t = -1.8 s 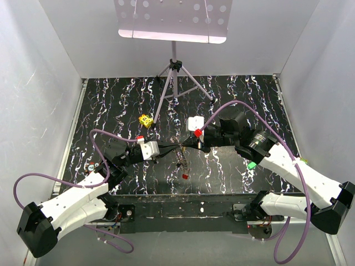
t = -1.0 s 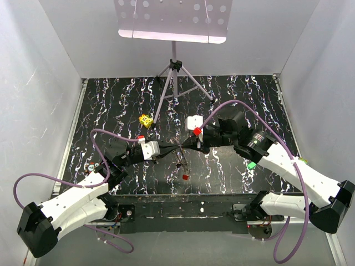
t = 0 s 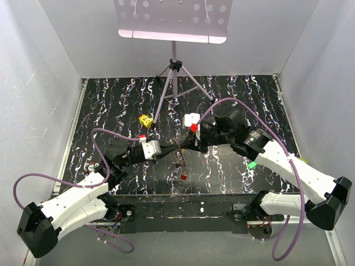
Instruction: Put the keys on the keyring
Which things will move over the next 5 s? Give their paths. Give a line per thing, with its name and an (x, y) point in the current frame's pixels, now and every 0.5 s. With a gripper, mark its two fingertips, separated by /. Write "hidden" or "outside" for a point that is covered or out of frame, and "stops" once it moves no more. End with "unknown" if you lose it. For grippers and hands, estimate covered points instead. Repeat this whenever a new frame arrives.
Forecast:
robot's left gripper: (179, 146)/(179, 147) (179, 146)/(179, 147) (179, 146)/(179, 147) (179, 146)/(179, 147) (179, 146)/(179, 147) (179, 146)/(179, 147) (179, 147)/(179, 148) (179, 147)/(179, 148) (179, 145)/(179, 146) (180, 140)/(180, 141) (180, 137)/(180, 138)

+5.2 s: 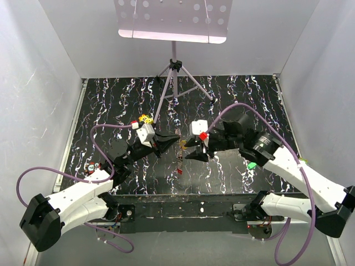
large metal keyring with red tag: (179, 150) (182, 157) (183, 158) (183, 159) (182, 158) (182, 158) (182, 159) (188, 164) (199, 171) stops
yellow-tagged key: (183, 144) (186, 153) (186, 155) (186, 155) (186, 154) (185, 153) (186, 155) (192, 159) (203, 166) stops
robot's left gripper: (179, 135)/(180, 136) (183, 144)/(183, 145) (185, 146)/(185, 148) (185, 146)/(185, 147) (185, 145)/(185, 146) (184, 143)/(185, 145) (185, 144)/(185, 146) (182, 144)/(185, 160) (188, 147)/(188, 161) (197, 154)/(197, 166) (201, 155)/(201, 163)
robot's right gripper: (184, 157)/(184, 146) (192, 155)/(191, 142) (188, 151)/(187, 144) (187, 149)/(187, 145) (186, 147)/(186, 145) (185, 146)/(185, 146) (186, 148)/(186, 148) (192, 155)/(192, 155) (203, 163)/(203, 163) stops

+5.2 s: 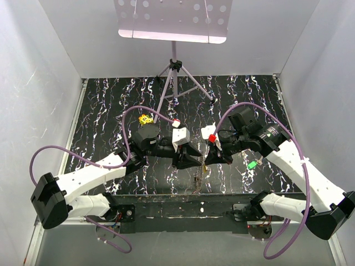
large metal keyring with red tag: (200, 172) (200, 172) (200, 171) (198, 170) (194, 169) (202, 165) stops
yellow-tagged key: (205, 167) (205, 167) (204, 166) (203, 164) (200, 160) (202, 155) (202, 156) stops
robot's left gripper: (201, 156)/(202, 164) (203, 160)/(203, 166) (203, 161)/(203, 164) (202, 162)/(202, 163) (197, 156)/(198, 157) (201, 151)/(201, 152) stops
robot's right gripper: (204, 163)/(204, 163) (205, 162)/(205, 162) (205, 162)/(205, 162) (206, 165)/(205, 154) (206, 162)/(205, 147) (204, 152)/(203, 145) (204, 151)/(204, 150) (203, 152)/(203, 152) (203, 158)/(203, 149) (202, 156)/(201, 146) (200, 154)/(199, 151)

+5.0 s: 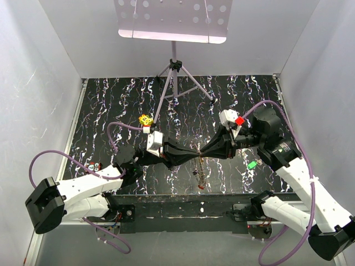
large metal keyring with red tag: (199, 165) (196, 167) (206, 163) (209, 162) (210, 163) (210, 164) (209, 164) (209, 165) (208, 165) (207, 168) (203, 171)
yellow-tagged key: (201, 158) (202, 162) (212, 157) (215, 156) (216, 157) (216, 158) (216, 158) (216, 158) (214, 159) (210, 160) (204, 162)
robot's left gripper: (200, 152)/(200, 154) (195, 144)/(197, 162) (199, 138)/(202, 158) (206, 143)/(208, 155) (210, 144)/(211, 152) (212, 147)/(213, 154) (213, 152)/(213, 155) (213, 151)/(214, 155) (213, 153)/(214, 154) (204, 158)/(204, 159) (202, 157)/(202, 159)
robot's right gripper: (200, 154)/(199, 152) (200, 155)/(200, 155) (210, 152)/(210, 152) (215, 152)/(215, 152) (214, 153)/(214, 153) (214, 153)/(214, 153) (214, 153)/(214, 153) (214, 153)/(214, 153) (214, 153)/(214, 153) (218, 161)/(216, 152) (208, 156)/(206, 146)

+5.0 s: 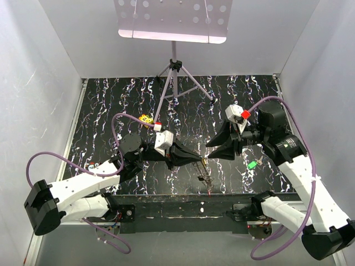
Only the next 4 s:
robot's right gripper: (207, 155)/(205, 146) (207, 158)/(205, 153) (204, 155)/(204, 155) (204, 157)/(203, 154) (203, 158)/(202, 154) (201, 157)/(201, 157) (200, 161)/(200, 161) (203, 162)/(200, 154) (199, 157)/(199, 157)

